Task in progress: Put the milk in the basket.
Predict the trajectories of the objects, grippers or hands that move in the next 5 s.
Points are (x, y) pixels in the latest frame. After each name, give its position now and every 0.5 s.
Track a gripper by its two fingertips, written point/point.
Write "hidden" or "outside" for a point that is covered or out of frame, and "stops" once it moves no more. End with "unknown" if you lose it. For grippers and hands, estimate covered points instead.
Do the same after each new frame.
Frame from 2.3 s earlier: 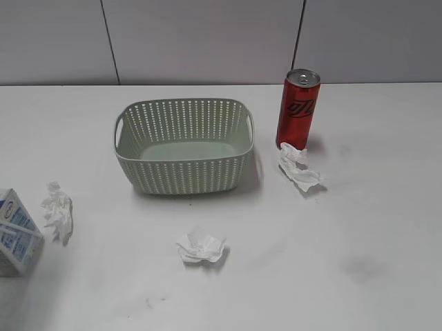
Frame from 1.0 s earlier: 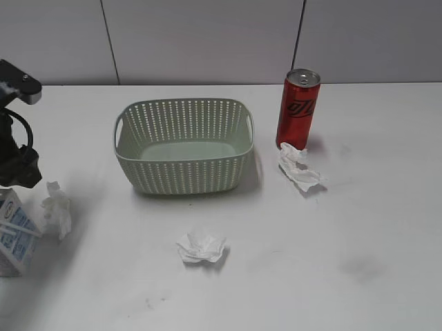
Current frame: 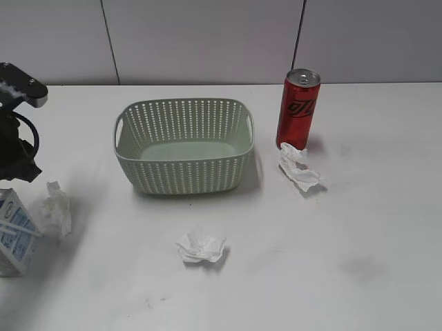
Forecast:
robot's left gripper: (27, 177)/(33, 182) (16, 164)/(47, 190) outside/(23, 176) outside outside outside stops

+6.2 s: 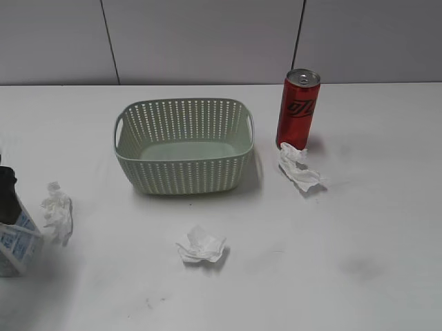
blue and white milk carton: (14, 233) (14, 233) (12, 236) (4, 194) (15, 79) (108, 72) (154, 122) (156, 131) (158, 140) stops
robot's left gripper: outside/(15, 233) outside/(32, 251) (2, 249)/(25, 254) outside/(6, 239) outside/(11, 101) (102, 65)/(124, 70) (160, 116)/(178, 122) (165, 147)/(181, 153) (158, 141)/(191, 152) (153, 76)/(189, 88) outside

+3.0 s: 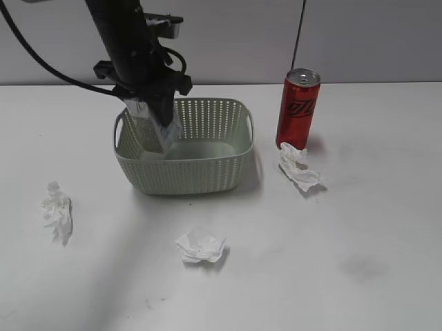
blue and white milk carton: (154, 122) (156, 131) (158, 140) stops
robot's left gripper: (160, 116)/(178, 122) (165, 147)/(181, 153) (158, 141)/(191, 152) (153, 76)/(189, 88) outside outside/(33, 84) outside outside stops

